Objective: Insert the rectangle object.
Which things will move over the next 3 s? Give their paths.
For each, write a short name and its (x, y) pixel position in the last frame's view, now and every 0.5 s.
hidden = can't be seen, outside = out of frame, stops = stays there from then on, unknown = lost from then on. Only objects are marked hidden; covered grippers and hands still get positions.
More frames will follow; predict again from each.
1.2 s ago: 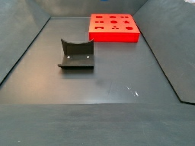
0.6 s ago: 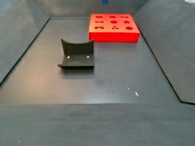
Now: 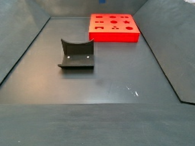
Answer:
blue rectangular peg: (102, 2) (95, 4) (97, 7) (99, 8) (99, 8) stops

